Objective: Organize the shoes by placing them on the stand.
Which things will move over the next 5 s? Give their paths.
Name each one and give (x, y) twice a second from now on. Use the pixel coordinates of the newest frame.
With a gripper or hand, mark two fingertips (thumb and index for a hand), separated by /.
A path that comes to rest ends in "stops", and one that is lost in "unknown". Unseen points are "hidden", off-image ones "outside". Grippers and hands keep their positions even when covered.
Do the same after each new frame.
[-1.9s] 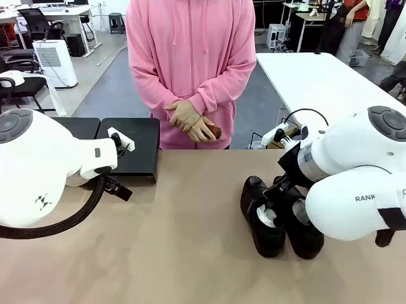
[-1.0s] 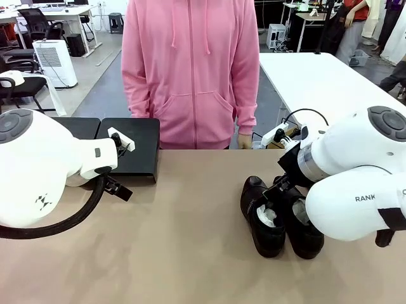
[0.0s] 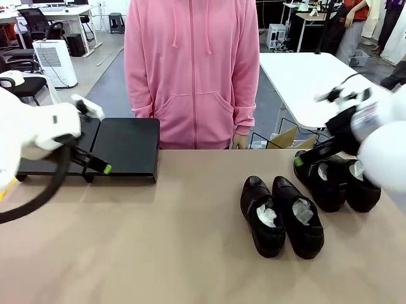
black leather shoe: (263, 217) (263, 217) (263, 217) (263, 217) (247, 188) (219, 103) (212, 92) (207, 82) (205, 76) (211, 71) (214, 71)
brown wooden shoe brush: hidden hidden hidden hidden hidden hidden hidden (193, 69) (188, 71) (194, 64) (199, 62)
hand on the left: outside outside outside outside outside outside outside (194, 61)/(200, 58) (186, 62)/(191, 59) (193, 55)/(198, 51) (199, 53)/(204, 50)
hand on the right: (233, 149)/(239, 158) (232, 149)/(239, 158) (239, 163)/(261, 173) (244, 200)/(280, 205) (233, 172)/(263, 182) (214, 87)/(223, 116) (210, 82)/(211, 108) (212, 88)/(208, 99) (213, 88)/(208, 93) (216, 84)/(210, 89) (218, 84)/(212, 88)
robot's left gripper: (108, 172)/(84, 158) (58, 145)/(36, 138) (51, 141)/(28, 136) stops
robot's right gripper: (320, 152)/(296, 163) (376, 140)/(354, 144) (387, 142)/(365, 142) (388, 141)/(365, 141) (388, 141)/(365, 141) (389, 141)/(366, 141) (387, 138)/(368, 139) (386, 138)/(369, 139) (368, 138)/(351, 140) (343, 163)/(326, 167) (350, 165)/(332, 169)

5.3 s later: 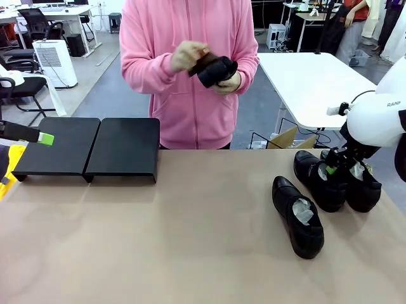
black leather shoe: (216, 71) (216, 69) (216, 69) (213, 70) (214, 86) (212, 95) (210, 101) (208, 106) (207, 107) (207, 107) (207, 100)
black leather shoe: (320, 181) (320, 181) (320, 181) (320, 181) (320, 181) (326, 167) (333, 148) (337, 140) (327, 142) (288, 164) (242, 206)
brown wooden shoe brush: (202, 61) (198, 65) (204, 58) (198, 61) (197, 69) (199, 80) (202, 91) (204, 97) (202, 99) (198, 107) (192, 101)
hand on the left: (202, 52)/(207, 49) (196, 55)/(201, 53) (205, 49)/(211, 46) (197, 51)/(203, 52) (202, 59)/(207, 66) (204, 70)/(209, 78) (206, 82)/(211, 91) (207, 88)/(213, 96) (206, 89)/(211, 98) (202, 96)/(207, 107) (193, 89)/(196, 103)
hand on the right: (219, 84)/(213, 87) (217, 82)/(211, 86) (221, 82)/(215, 87) (221, 79)/(216, 88) (224, 79)/(225, 92) (223, 81)/(226, 96) (221, 85)/(225, 100) (220, 87)/(226, 104) (219, 88)/(228, 106) (218, 88)/(224, 105) (218, 84)/(223, 102)
robot's right gripper: (348, 167)/(330, 170) (347, 173)/(328, 175) (344, 176)/(325, 179) (342, 182)/(324, 184) (339, 183)/(333, 184) (339, 183)/(337, 183) (351, 147)/(350, 147) (362, 144)/(361, 144) (356, 146)/(354, 146) (313, 154)/(312, 154) (262, 215)/(260, 214)

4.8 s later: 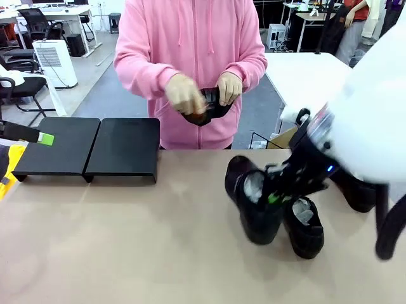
black leather shoe: (207, 106) (208, 91) (218, 82) (226, 74) (236, 71) (237, 71) (234, 72) (236, 72) (240, 76) (238, 83) (238, 81)
black leather shoe: (254, 199) (224, 216) (216, 236) (214, 241) stops
brown wooden shoe brush: (195, 110) (187, 86) (201, 74) (209, 65) (214, 63) (215, 64) (215, 60) (213, 62) (216, 64) (219, 69) (221, 70)
hand on the left: (199, 99)/(203, 111) (185, 75)/(187, 92) (199, 63)/(202, 67) (205, 55)/(211, 53) (214, 53)/(221, 51) (216, 53)/(223, 50) (217, 48)/(225, 44) (218, 50)/(225, 48) (220, 53)/(226, 53) (225, 59)/(232, 60) (226, 59)/(233, 59)
hand on the right: (217, 88)/(222, 105) (219, 78)/(223, 99) (231, 73)/(224, 100) (241, 71)/(221, 92) (250, 71)/(218, 84) (252, 74)/(217, 79) (248, 72)/(213, 82) (248, 67)/(217, 90) (252, 72)/(228, 98) (260, 91)/(235, 106) (261, 88)/(238, 104)
robot's left gripper: (49, 141)/(25, 136) (49, 141)/(25, 136) (49, 141)/(25, 136) (49, 141)/(25, 136) (49, 141)/(25, 136) (49, 141)/(25, 136) (71, 143)/(47, 136) (135, 200)/(103, 192) (140, 209)/(107, 200) (213, 229)/(170, 218) (253, 243)/(209, 237)
robot's right gripper: (277, 198)/(276, 198) (242, 223)/(240, 223) (232, 249)/(228, 248) (238, 241)/(219, 237) (253, 235)/(218, 227) (253, 237)/(218, 229) (271, 220)/(236, 208) (355, 178)/(322, 156) (373, 179)/(339, 156) outside/(384, 143) outside/(380, 143)

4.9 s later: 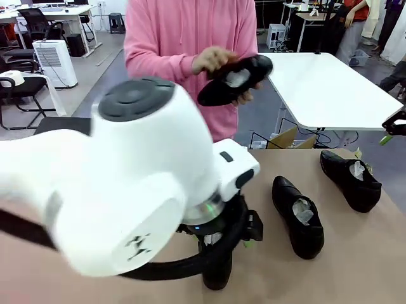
black leather shoe: (235, 80) (248, 84) (247, 79) (252, 75) (252, 72) (247, 74) (242, 82) (235, 85) (244, 89) (236, 90) (234, 97)
black leather shoe: (214, 241) (214, 241) (214, 241) (214, 241) (215, 241) (215, 241) (215, 241) (154, 225) (98, 156) (104, 139) (104, 137)
brown wooden shoe brush: (223, 67) (212, 80) (218, 74) (226, 71) (225, 72) (226, 71) (224, 69) (234, 63) (217, 79) (172, 88) (172, 90)
hand on the left: (228, 56)/(235, 56) (218, 69)/(224, 68) (219, 66)/(226, 64) (225, 62)/(229, 70) (224, 62)/(227, 74) (226, 59)/(229, 69) (227, 60)/(232, 61) (241, 52)/(251, 50) (222, 72)/(229, 72) (174, 79)/(174, 91) (174, 81)/(175, 94)
hand on the right: (259, 85)/(235, 104) (269, 97)/(250, 105) (258, 96)/(233, 91) (253, 92)/(230, 88) (254, 91)/(232, 87) (251, 94)/(227, 88) (259, 98)/(231, 101) (259, 91)/(236, 105) (266, 98)/(242, 109) (237, 70)/(230, 103) (229, 79)/(237, 100)
robot's left gripper: (249, 242)/(204, 236) (265, 248)/(221, 244) (266, 245)/(227, 245) (262, 247)/(226, 248) (252, 252)/(228, 252) (235, 252)/(230, 252) (233, 251)/(232, 251) (167, 233)/(165, 233) (106, 163)/(105, 163) (111, 149)/(110, 149) (111, 140)/(109, 139)

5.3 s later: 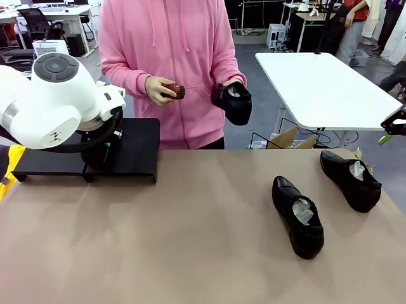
black leather shoe: (232, 102) (246, 164) (257, 213) (259, 220) stops
black leather shoe: (298, 217) (298, 217) (298, 217) (298, 217) (298, 217) (298, 217) (298, 217) (299, 216) (281, 154) (241, 112) (217, 96)
brown wooden shoe brush: (173, 92) (171, 96) (170, 100) (173, 102) (175, 102) (175, 102) (175, 101) (166, 102) (177, 104) (178, 104) (183, 94)
hand on the left: (174, 82)/(176, 95) (173, 87)/(171, 100) (173, 91)/(168, 105) (176, 93)/(172, 107) (177, 93)/(175, 108) (177, 93)/(175, 107) (176, 93)/(175, 107) (169, 94)/(163, 108) (179, 95)/(176, 110) (179, 95)/(179, 110) (183, 84)/(186, 94)
hand on the right: (224, 85)/(242, 98) (236, 145)/(261, 156) (247, 192)/(273, 202) (249, 179)/(267, 185) (250, 151)/(262, 156) (260, 156)/(279, 166) (270, 162)/(297, 175) (275, 198)/(316, 202) (259, 150)/(287, 144) (229, 102)/(248, 112) (218, 81)/(224, 104)
robot's left gripper: (108, 143)/(107, 142) (111, 143)/(107, 142) (116, 142)/(98, 138) (115, 142)/(95, 140) (116, 142)/(96, 139) (131, 138)/(109, 137) (116, 167)/(91, 167) (113, 171)/(89, 171) stops
robot's right gripper: outside/(381, 143) outside/(381, 143) outside/(381, 143) outside/(381, 143) outside/(381, 143) outside/(381, 143) outside/(381, 143) outside/(380, 143) (405, 163)/(369, 144) (390, 159)/(355, 150) (389, 157)/(354, 150)

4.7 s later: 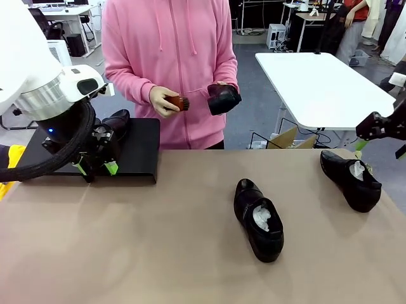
black leather shoe: (223, 99) (213, 94) (209, 89) (215, 87) (220, 84) (225, 79) (226, 78) (224, 78) (224, 83) (223, 89) (223, 92)
black leather shoe: (351, 181) (351, 181) (351, 181) (351, 181) (351, 181) (351, 181) (351, 181) (350, 179) (351, 172) (352, 165) (352, 160)
brown wooden shoe brush: (177, 103) (187, 87) (196, 77) (202, 76) (207, 73) (214, 68) (207, 71) (206, 71) (208, 74) (210, 76) (211, 77)
hand on the left: (178, 94)/(179, 110) (187, 78)/(191, 82) (195, 67)/(201, 66) (203, 66)/(208, 65) (210, 63)/(216, 62) (218, 60)/(225, 57) (206, 62)/(212, 60) (205, 63)/(211, 62) (208, 65)/(215, 67) (212, 66)/(219, 71) (214, 67)/(221, 74)
hand on the right: (217, 84)/(232, 103) (219, 80)/(218, 104) (221, 82)/(211, 104) (224, 93)/(216, 103) (227, 97)/(220, 100) (228, 94)/(221, 98) (226, 93)/(220, 97) (229, 91)/(223, 97) (232, 85)/(227, 93) (234, 79)/(232, 89) (236, 75)/(234, 86)
robot's right gripper: (393, 157)/(358, 147) (377, 163)/(345, 162) (369, 170)/(344, 176) (362, 173)/(338, 178) (355, 177)/(331, 181) (353, 180)/(329, 183) (348, 185)/(335, 187) (345, 185)/(343, 185) (354, 166)/(352, 166) (339, 157)/(337, 157) (343, 160)/(341, 159)

